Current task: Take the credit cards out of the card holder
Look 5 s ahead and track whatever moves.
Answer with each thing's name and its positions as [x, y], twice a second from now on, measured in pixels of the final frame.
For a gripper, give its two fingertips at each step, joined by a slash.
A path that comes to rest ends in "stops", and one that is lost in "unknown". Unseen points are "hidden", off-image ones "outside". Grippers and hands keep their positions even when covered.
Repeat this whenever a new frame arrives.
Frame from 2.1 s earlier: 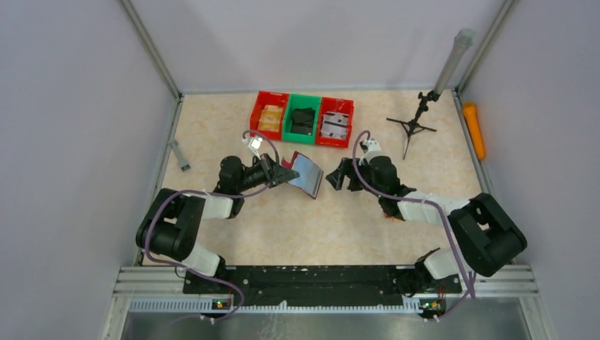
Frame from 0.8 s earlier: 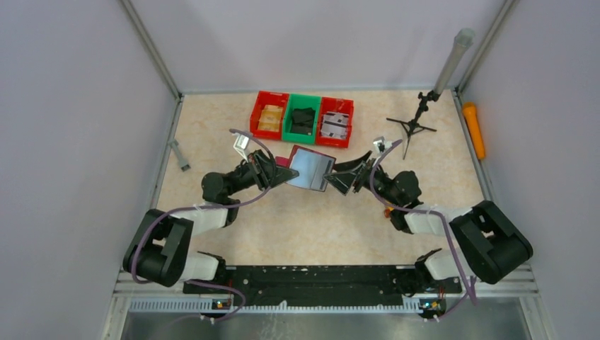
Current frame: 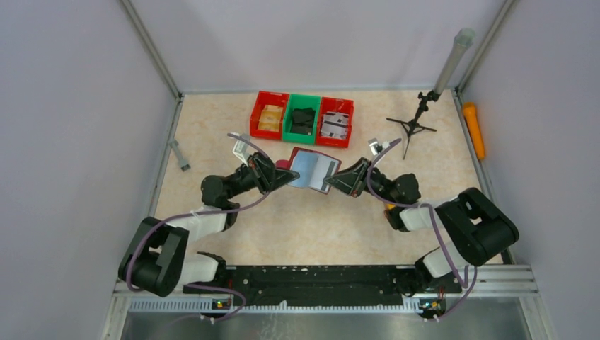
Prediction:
red card holder: [312, 170] [312, 170] [311, 171] [309, 172] [306, 172] [305, 173] [304, 174] [303, 174] [306, 187] stops
robot's left gripper: [299, 173]/[299, 173] [282, 163]/[291, 164] [274, 171]/[285, 171] [306, 180]/[308, 181] [306, 177]/[307, 178] [306, 176]/[307, 177] [306, 175]/[307, 175] [307, 178]/[307, 178] [308, 189]/[308, 189] stops
robot's right gripper: [324, 178]/[324, 177] [324, 176]/[324, 175] [325, 176]/[325, 176] [322, 179]/[322, 179] [318, 178]/[318, 178] [317, 178]/[317, 178] [317, 177]/[317, 177] [316, 180]/[316, 180] [318, 191]/[319, 191] stops

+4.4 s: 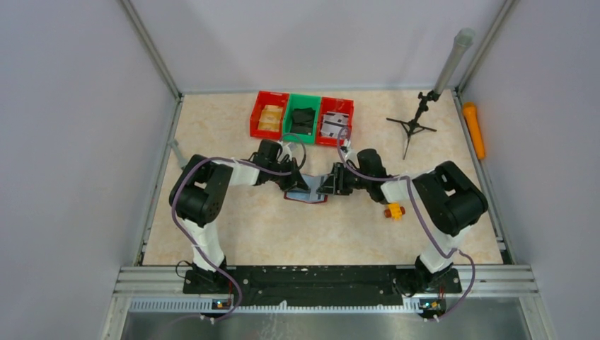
robot's left gripper: [309, 190]/[309, 190] [309, 190]/[309, 190] [309, 190]/[309, 190] [309, 191]/[309, 191] [308, 194]/[309, 193] [313, 184]/[313, 183] [314, 181]/[314, 181] [312, 184]/[312, 184] [307, 187]/[307, 187] [292, 191]/[296, 190] [287, 210]/[292, 208]
robot's right gripper: [317, 191]/[321, 191] [319, 191]/[321, 191] [318, 190]/[319, 190] [320, 192]/[320, 192] [321, 195]/[321, 195] [323, 188]/[323, 188] [324, 187]/[324, 187] [325, 189]/[325, 189] [326, 190]/[326, 190] [333, 192]/[333, 192] [326, 195]/[333, 193]

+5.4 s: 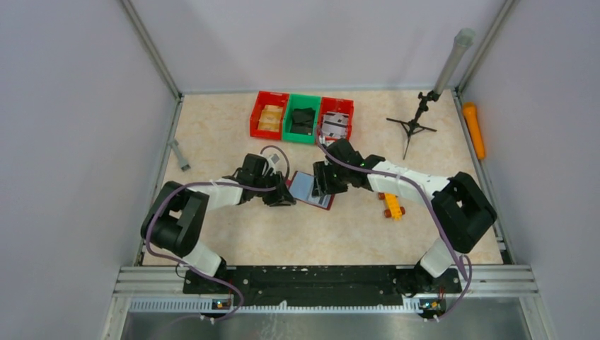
red card holder: [311, 190] [311, 190] [306, 189] [300, 187] [305, 193] [311, 201] stops
robot's left gripper: [291, 203]/[295, 202] [273, 187]/[289, 183] [281, 179]/[292, 177] [287, 178]/[288, 178] [295, 184]/[296, 184] [299, 194]/[299, 194] [301, 199]/[301, 199] stops
robot's right gripper: [314, 195]/[325, 193] [331, 195]/[352, 200] [317, 188]/[334, 196] [308, 183]/[319, 189] [296, 175]/[304, 179] [294, 180]/[296, 181] [293, 186]/[293, 187] [294, 173]/[294, 173] [330, 178]/[330, 178] [319, 206]/[319, 206] [311, 202]/[311, 202]

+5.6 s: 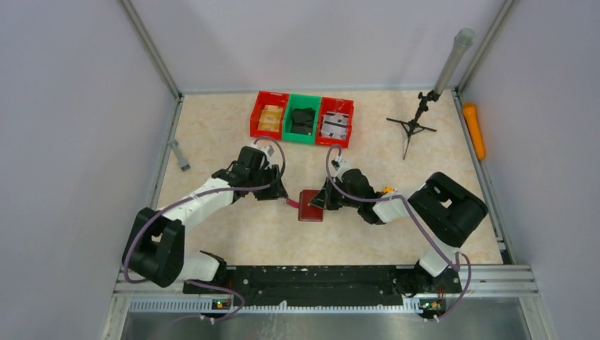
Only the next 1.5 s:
robot's left gripper: [279, 197]/[287, 196] [243, 182]/[269, 177] [207, 180]/[233, 172] [198, 179]/[222, 171]
robot's right gripper: [311, 201]/[311, 201] [342, 168]/[352, 167] [393, 167]/[419, 170] [405, 176]/[432, 179]

